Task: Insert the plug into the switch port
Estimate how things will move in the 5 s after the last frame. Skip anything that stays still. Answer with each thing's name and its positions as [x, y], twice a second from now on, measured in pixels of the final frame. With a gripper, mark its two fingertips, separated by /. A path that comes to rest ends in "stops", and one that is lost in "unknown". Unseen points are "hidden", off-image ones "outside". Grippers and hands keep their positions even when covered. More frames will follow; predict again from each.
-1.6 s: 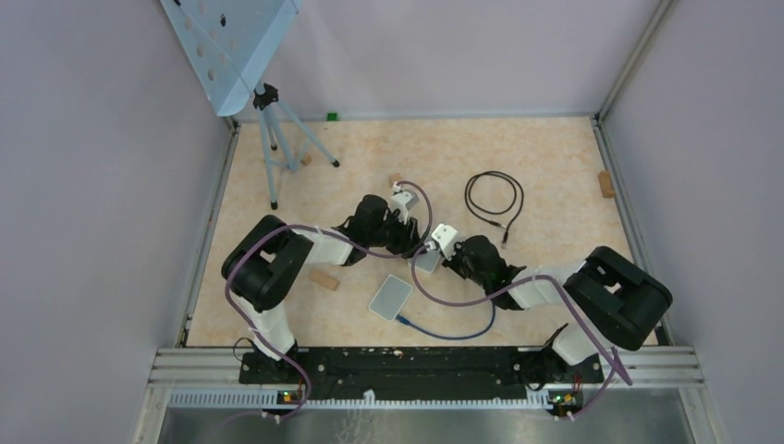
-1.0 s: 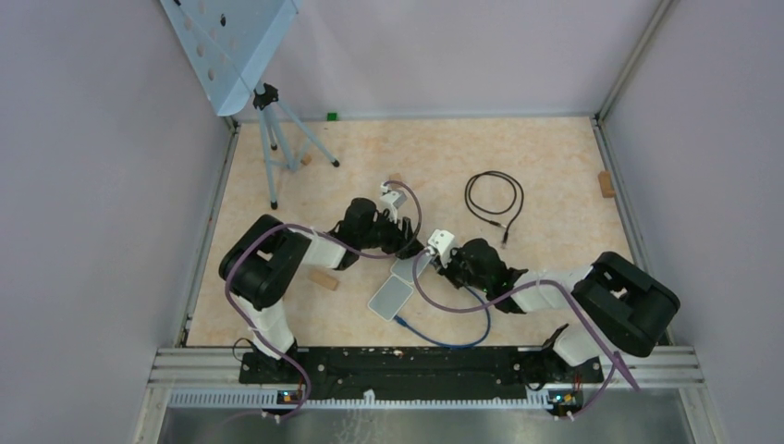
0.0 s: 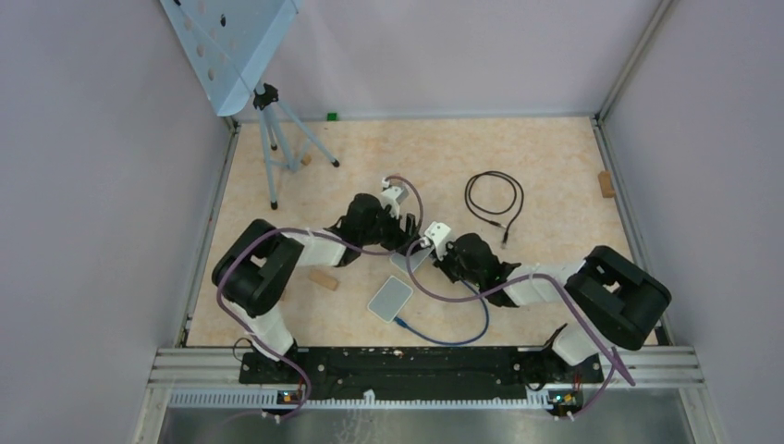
black network cable: [494, 204] [494, 204] [494, 204] [495, 206] [500, 212] [510, 221] [506, 231] [495, 239] [485, 248] stops
robot's left gripper: [406, 235]/[425, 243] [353, 211]/[383, 212] [356, 217]/[384, 218] [360, 217]/[388, 219] [364, 216]/[391, 218] [368, 216]/[395, 219] stops
robot's right gripper: [436, 260]/[437, 258] [436, 247]/[457, 235] [469, 202]/[489, 196] [486, 206]/[504, 205] [506, 230]/[516, 233] [507, 254]/[508, 255] [491, 247]/[493, 261] [462, 220]/[487, 224] [457, 279]/[456, 265] [461, 295]/[456, 282] [458, 289]/[457, 286]

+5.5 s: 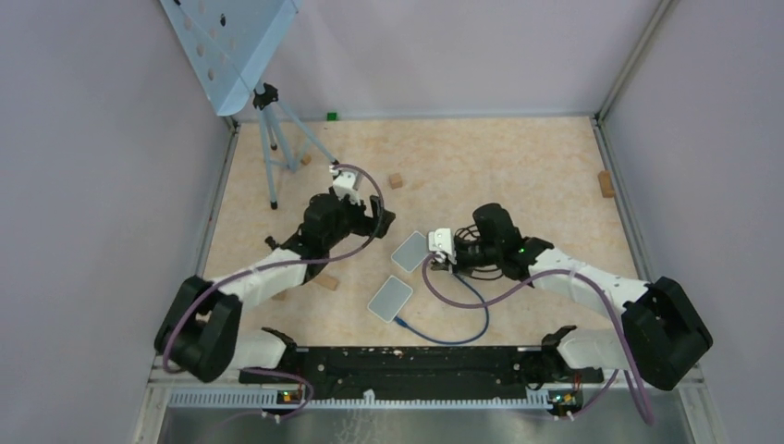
black network cable: [479, 255] [473, 259] [471, 260] [472, 259] [473, 262] [469, 265] [458, 270] [451, 276] [444, 282] [439, 284] [437, 289]
robot's left gripper: [367, 208]/[394, 215] [378, 243]/[394, 260] [367, 257]/[386, 271] [365, 256]/[385, 271] [365, 256]/[384, 270] [372, 235]/[385, 265] [384, 235]/[387, 264] [417, 262]/[414, 284] [416, 273]/[416, 273] [399, 246]/[399, 246] [399, 255]/[399, 255]
robot's right gripper: [431, 267]/[431, 265] [414, 269]/[414, 268] [417, 292]/[421, 274] [424, 284]/[428, 267] [427, 285]/[427, 284] [424, 270]/[424, 268] [414, 266]/[414, 265] [412, 271]/[412, 270] [416, 274]/[416, 272] [417, 287]/[426, 250] [399, 260]/[407, 242]

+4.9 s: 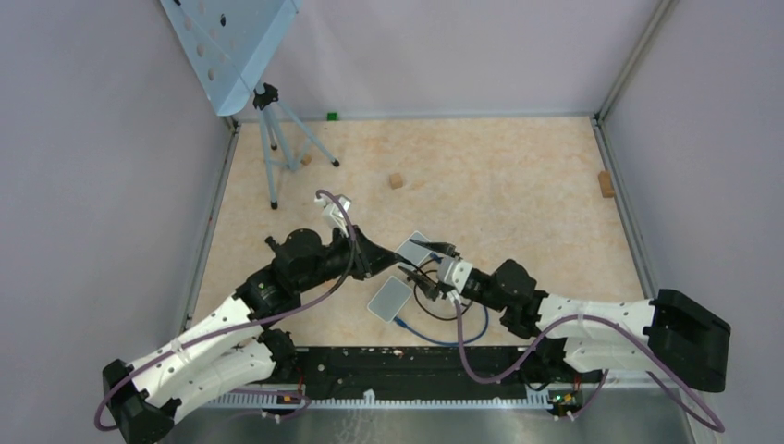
black network cable: [437, 289] [438, 289] [439, 289] [451, 295] [460, 305] [461, 319] [459, 323] [441, 311] [437, 307] [453, 288] [508, 229]
robot's left gripper: [399, 256]/[399, 256] [399, 254]/[399, 254] [395, 254]/[403, 254] [365, 225]/[377, 249] [378, 244]/[384, 279] [380, 250]/[385, 287] [405, 235]/[403, 288] [407, 235]/[406, 285] [407, 237]/[406, 281] [383, 198]/[403, 229] [354, 212]/[383, 215]
robot's right gripper: [398, 264]/[408, 240] [400, 258]/[404, 247] [402, 256]/[403, 254] [437, 240]/[437, 239] [464, 266]/[464, 264] [477, 283]/[477, 281] [420, 263]/[420, 261] [401, 255]/[401, 253] [403, 243]/[403, 241] [411, 234]/[412, 232] [504, 120]/[506, 119]

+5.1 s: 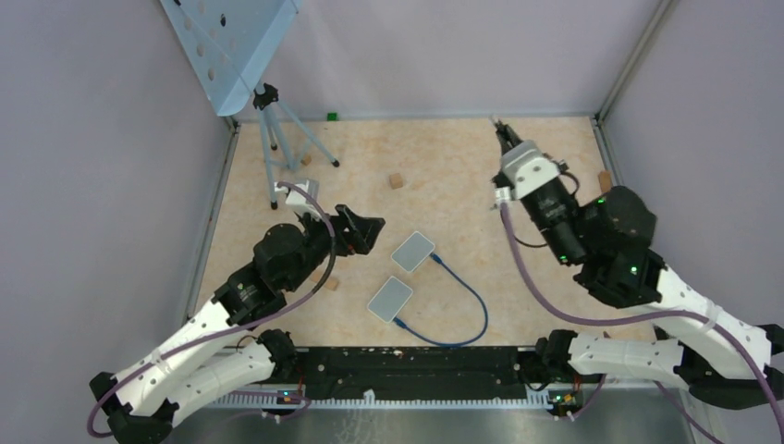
black network cable: [537, 200] [495, 288] [485, 308] [482, 309] [479, 309] stops
robot's left gripper: [352, 218]/[382, 219] [353, 267]/[383, 264] [360, 275]/[387, 274] [368, 280]/[391, 284] [373, 284]/[392, 288] [377, 290]/[394, 296] [383, 285]/[400, 291] [383, 279]/[400, 284] [387, 280]/[402, 285] stops
robot's right gripper: [497, 128]/[499, 127] [449, 280]/[450, 279] [427, 298]/[428, 298] [426, 303]/[427, 303] [422, 309]/[422, 308] [416, 307]/[416, 306] stops

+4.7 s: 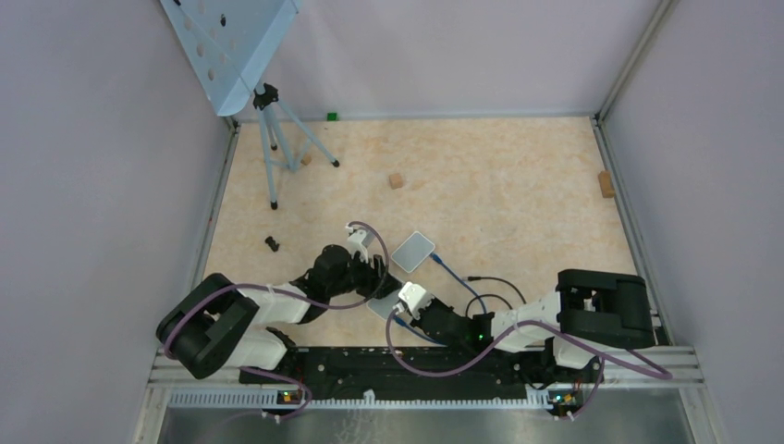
black network cable: [474, 310] [472, 310] [472, 310] [473, 311] [477, 313] [477, 313] [476, 312] [474, 310] [468, 294] [459, 295] [452, 304]
robot's left gripper: [388, 280]/[401, 285] [391, 281]/[402, 285] [391, 280]/[403, 284] [361, 260]/[385, 261] [354, 224]/[383, 225] [355, 224]/[384, 226] [354, 226]/[384, 228] [354, 227]/[384, 229] [363, 222]/[392, 227] [411, 229]/[422, 263] [423, 243]/[427, 267]
robot's right gripper: [416, 303]/[417, 302] [415, 299]/[416, 298] [415, 297]/[415, 296] [410, 307]/[416, 298] [433, 273]/[442, 263] [459, 273]/[464, 258] [472, 290]/[472, 275] [470, 280]/[470, 279] [473, 229]/[474, 228] [459, 224]/[460, 223] [433, 257]/[433, 255]

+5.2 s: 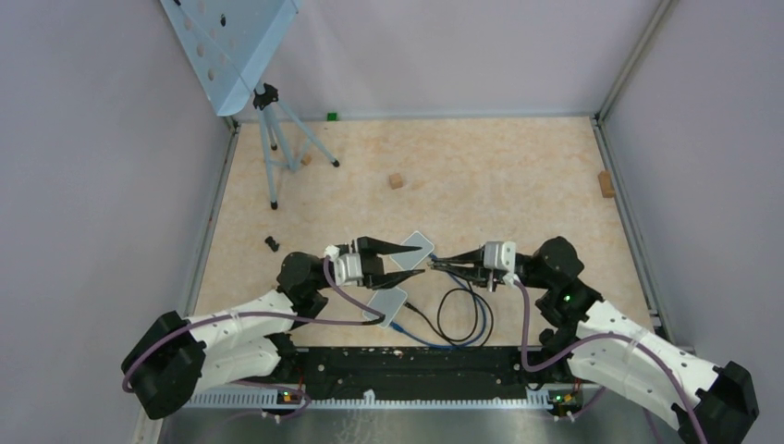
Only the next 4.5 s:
robot's left gripper: [421, 248]/[424, 268] [430, 266]/[430, 282] [434, 274]/[434, 274] [413, 238]/[413, 238] [387, 245]/[387, 245] [368, 245]/[368, 245] stops
robot's right gripper: [431, 263]/[431, 261] [426, 270]/[426, 268] [427, 273]/[427, 270] [434, 260]/[449, 228] [440, 232]/[459, 214] [387, 256]/[394, 237] [375, 258]/[380, 244] [367, 259]/[370, 251] stops

